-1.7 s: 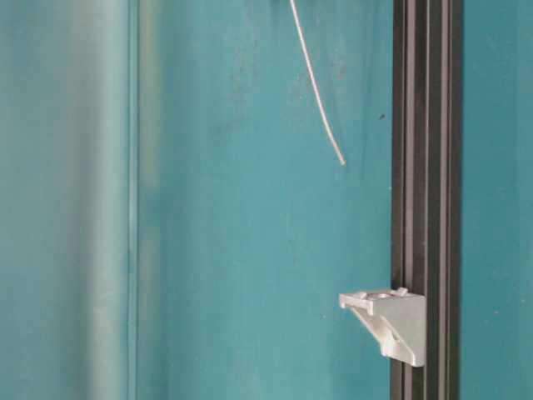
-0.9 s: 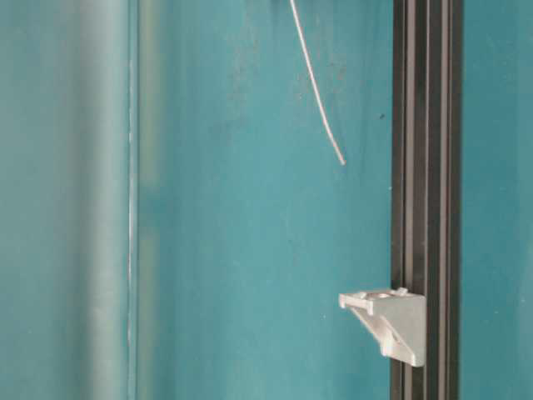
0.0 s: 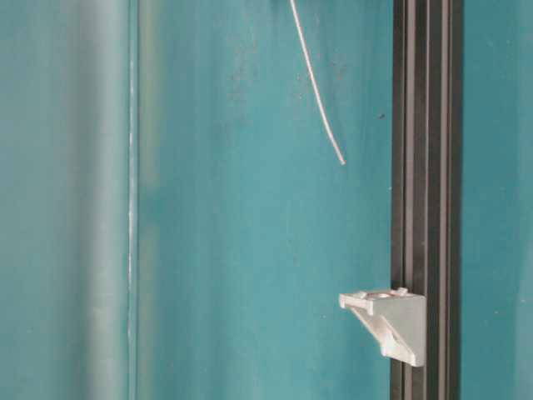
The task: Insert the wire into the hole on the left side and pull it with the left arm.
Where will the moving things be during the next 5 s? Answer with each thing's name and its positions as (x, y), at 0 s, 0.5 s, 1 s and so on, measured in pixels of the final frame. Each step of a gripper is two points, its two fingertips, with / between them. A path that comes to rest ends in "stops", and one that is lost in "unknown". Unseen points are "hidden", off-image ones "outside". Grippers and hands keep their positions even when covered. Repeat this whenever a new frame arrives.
thin white wire: (315, 83) (315, 83) (315, 83) (315, 83) (315, 83) (315, 83) (315, 83) (312, 84) (295, 86) (236, 85) (166, 69)
right gripper: outside outside outside outside outside (255, 77)/(298, 56) (276, 86)/(319, 68) (288, 87)/(316, 76) (288, 84)/(296, 81) (227, 75)/(236, 71) (154, 37)/(162, 34)

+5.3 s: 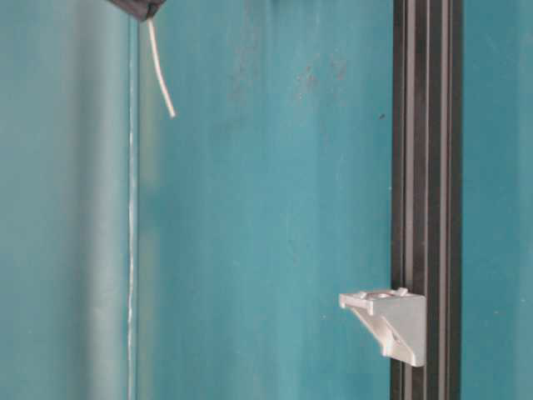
thin white wire: (157, 61) (142, 53) (241, 75) (304, 96) (355, 114) (365, 122) (374, 130) (385, 129) (396, 132) (401, 146) (397, 157)
right gripper: (144, 19)/(152, 16) outside (235, 23)/(246, 19) (298, 67)/(310, 63) (349, 105)/(362, 101) (358, 121)/(371, 118) (368, 137)/(380, 134) (379, 134)/(392, 131) (389, 138)/(403, 135) (392, 161)/(405, 158) (386, 179)/(399, 176)
left gripper: outside outside outside outside (328, 389)/(403, 398) (340, 383)/(415, 398) (351, 377)/(427, 398) stops

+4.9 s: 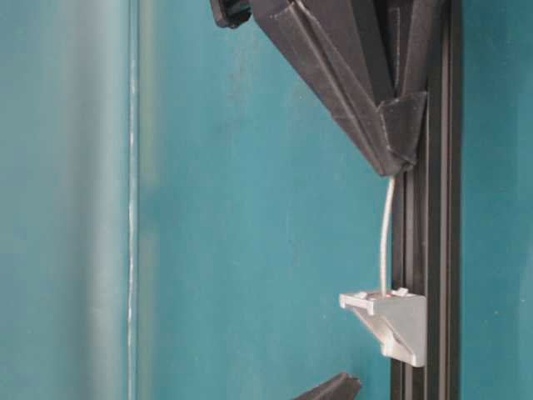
thin white wire: (396, 155) (399, 164) (401, 174) (404, 183) (397, 194) (391, 204) (390, 215) stops
right gripper: (386, 174)/(399, 172) (386, 194)/(400, 191) (387, 213)/(401, 211) (388, 233)/(401, 231) (381, 251)/(394, 250) (375, 270)/(388, 269) (373, 292)/(386, 292) stops
left gripper: (351, 377)/(427, 398) (351, 376)/(427, 398) (350, 374)/(427, 398) (349, 373)/(426, 398) (349, 374)/(426, 398) (350, 374)/(426, 398) (351, 375)/(426, 398) (350, 374)/(425, 398) (355, 374)/(414, 394) (364, 374)/(396, 384) (371, 373)/(382, 376)

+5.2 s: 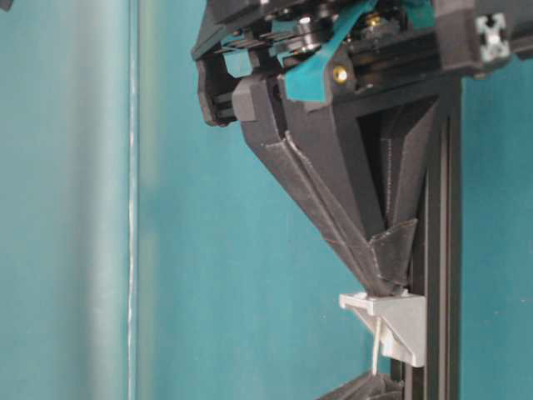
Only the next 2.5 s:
thin white wire: (396, 217) (406, 222) (422, 223) (425, 219) (427, 216) (429, 213)
right gripper: (374, 294)/(389, 294) (356, 277)/(433, 298) (341, 274)/(440, 297) (339, 270)/(438, 293) (337, 266)/(436, 289) (336, 264)/(435, 286)

